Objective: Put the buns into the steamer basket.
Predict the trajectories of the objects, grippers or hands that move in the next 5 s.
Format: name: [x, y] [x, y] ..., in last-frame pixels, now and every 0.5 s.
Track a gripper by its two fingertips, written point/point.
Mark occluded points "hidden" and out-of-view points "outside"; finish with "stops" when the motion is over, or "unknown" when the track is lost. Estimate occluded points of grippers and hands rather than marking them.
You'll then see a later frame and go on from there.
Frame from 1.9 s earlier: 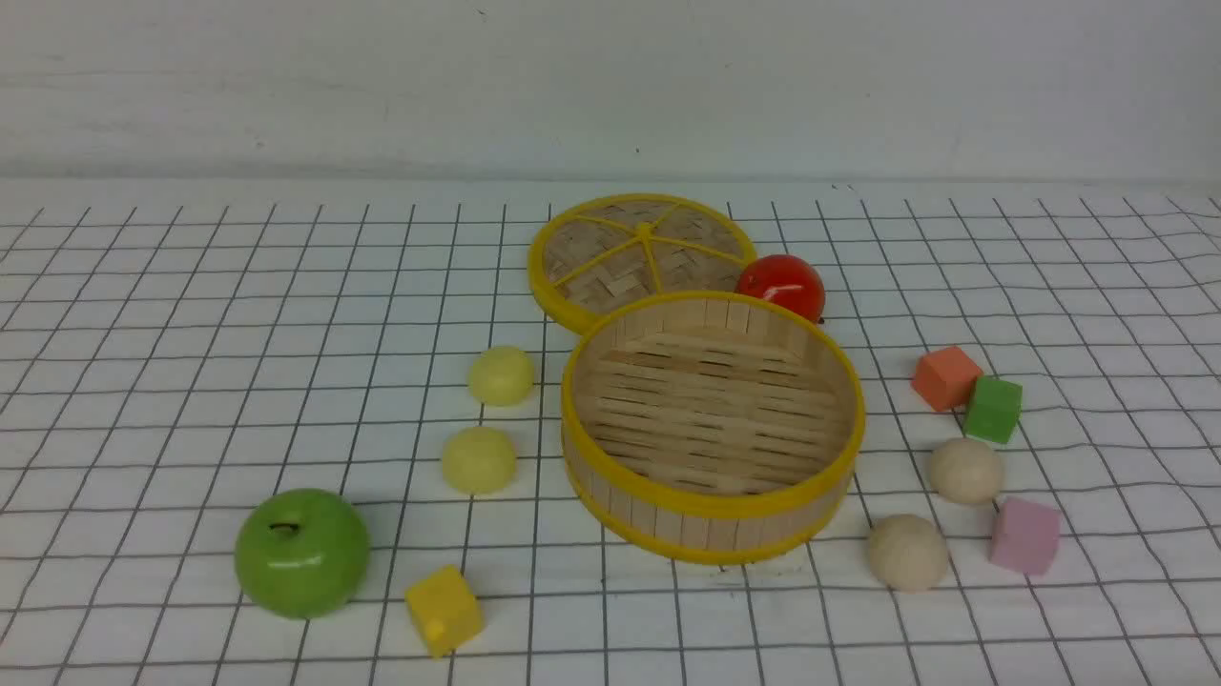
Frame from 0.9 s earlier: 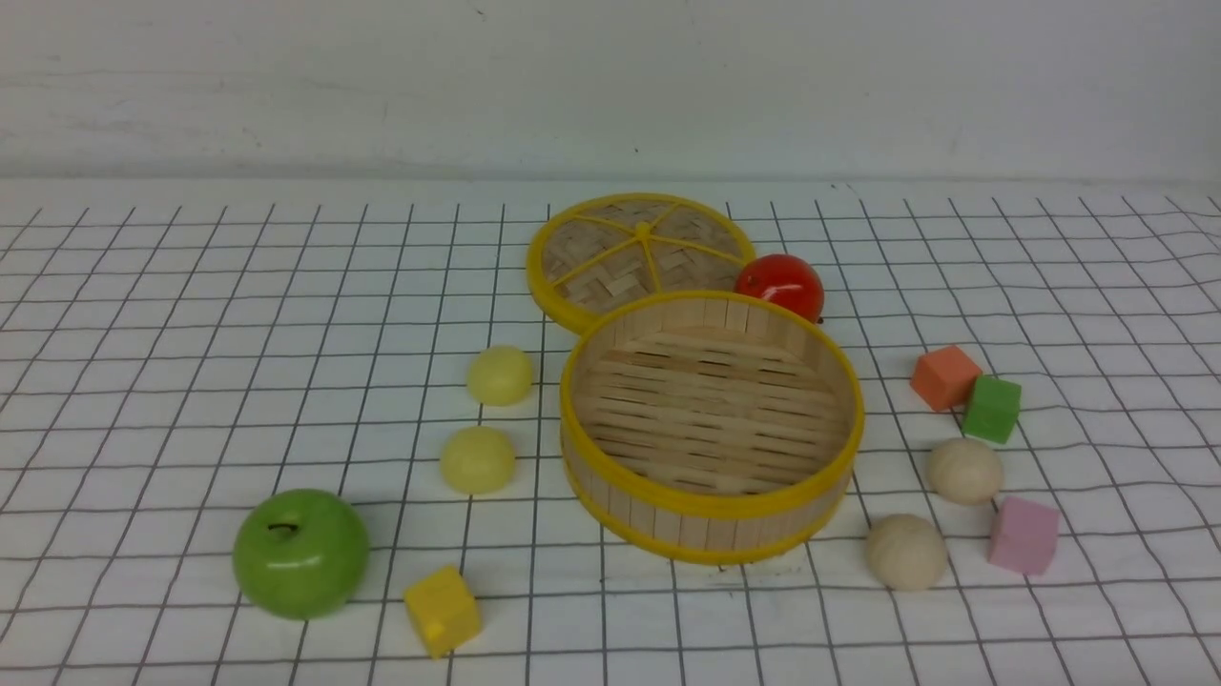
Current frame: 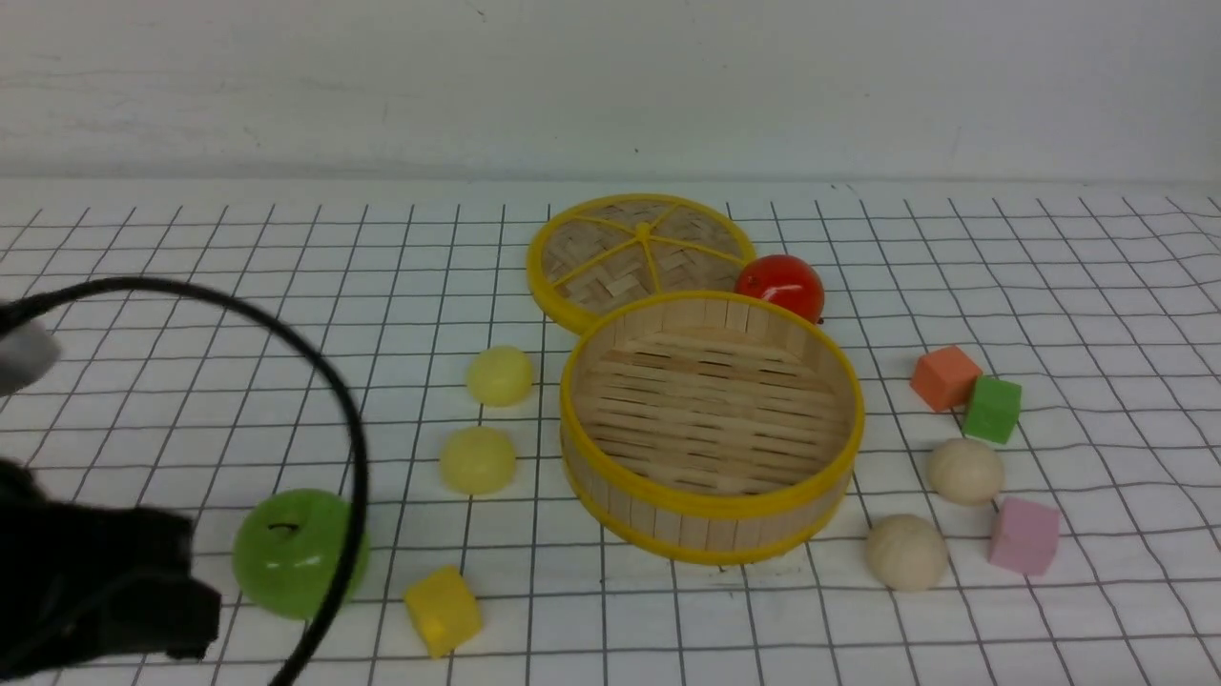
yellow bun: [479, 459] [479, 459] [479, 459] [479, 459] [477, 456] [593, 425] [651, 441] [654, 462] stops
yellow bun: [502, 375] [502, 375] [502, 375] [502, 375] [502, 375] [502, 375] [502, 375] [502, 375] [502, 375] [504, 374] [493, 345]
robot's left gripper: [209, 582]/[216, 579] [483, 501]/[483, 501] [475, 411]/[507, 412] [482, 423]/[528, 428] [501, 425]/[507, 425] [602, 351]/[602, 351] [673, 425]/[687, 428] [572, 275]/[633, 281] [488, 324]/[528, 326] [495, 345]/[535, 346] [513, 346]/[516, 346]

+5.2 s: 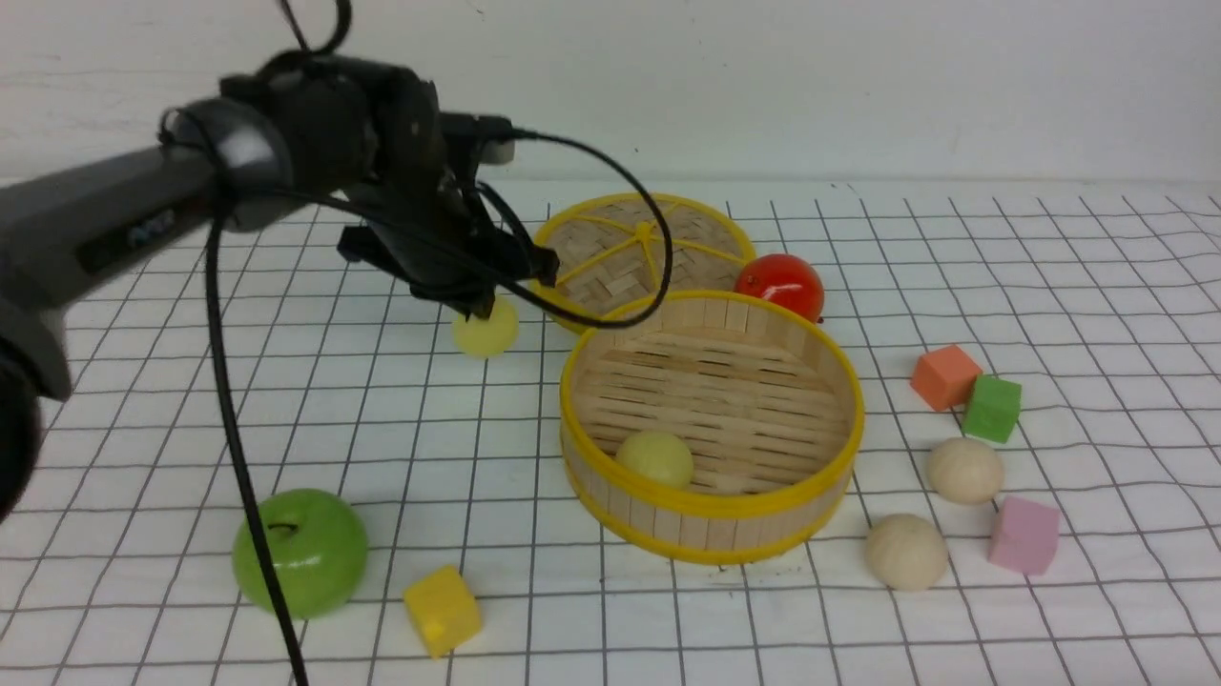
yellow bun: [485, 326] [637, 362] [664, 381] stops
robot's left gripper: [507, 291]/[507, 291] [696, 314]/[698, 314] [644, 324]/[708, 331] [560, 119]/[560, 119] [170, 500]/[170, 500] [141, 592]/[141, 592] [149, 605]/[149, 605] stops
robot's right gripper: outside outside outside outside outside [1088, 567]/[1092, 566] [897, 531]/[932, 525] [869, 516]/[912, 509] [877, 527]/[917, 521] [886, 534]/[927, 529] [902, 537]/[909, 536]

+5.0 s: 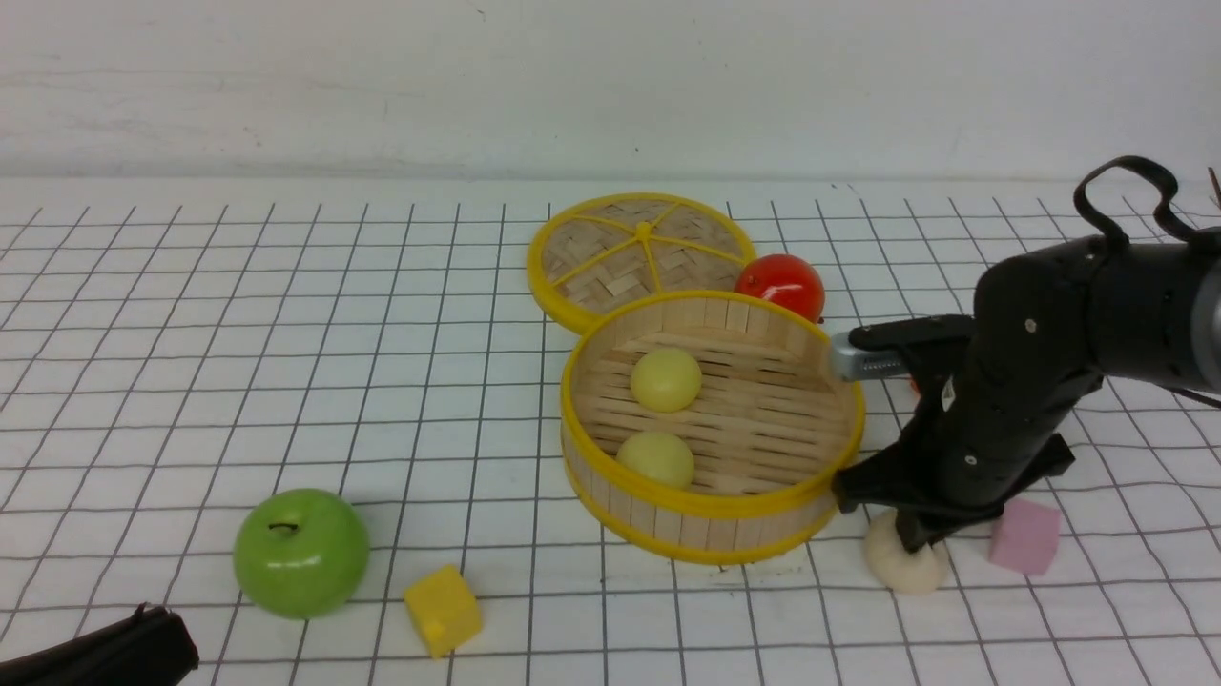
white bun: [906, 553] [857, 410] [785, 434] [771, 438] stops
white bun: hidden [965, 471] [965, 471] [965, 471] [964, 471] [963, 471] [897, 440] [831, 408] [765, 377] stops
robot's right gripper: [902, 537]/[909, 536] [866, 393]/[870, 393] [753, 431]/[791, 429] [936, 422]/[998, 420] [947, 433]/[991, 436] [945, 441]/[985, 444] [965, 429]/[969, 429] [790, 310]/[795, 310] [755, 313]/[811, 313] [1024, 382]/[1032, 381] [1212, 537]/[1212, 537]

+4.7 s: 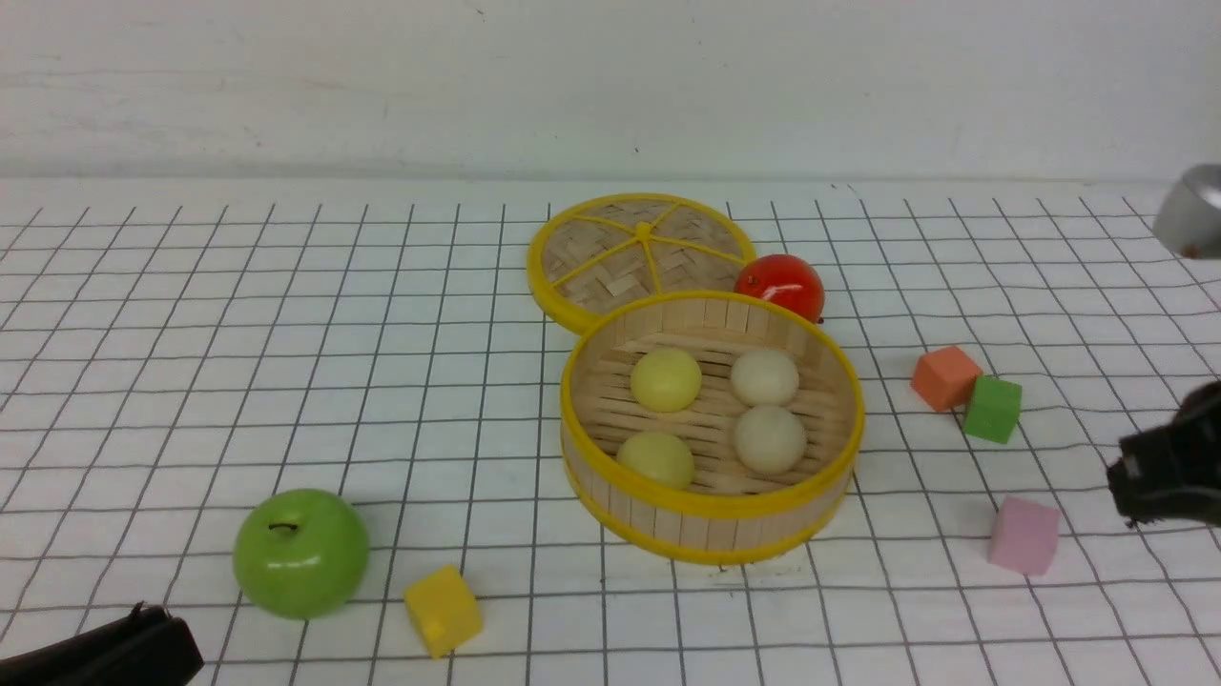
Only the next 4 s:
robot's left gripper: [144, 603]/[156, 609] [144, 604]/[158, 611] [142, 605]/[156, 613] [140, 604]/[157, 613] [70, 525]/[88, 531] outside outside stops
robot's right gripper: [1112, 469]/[1112, 469] outside outside outside stops

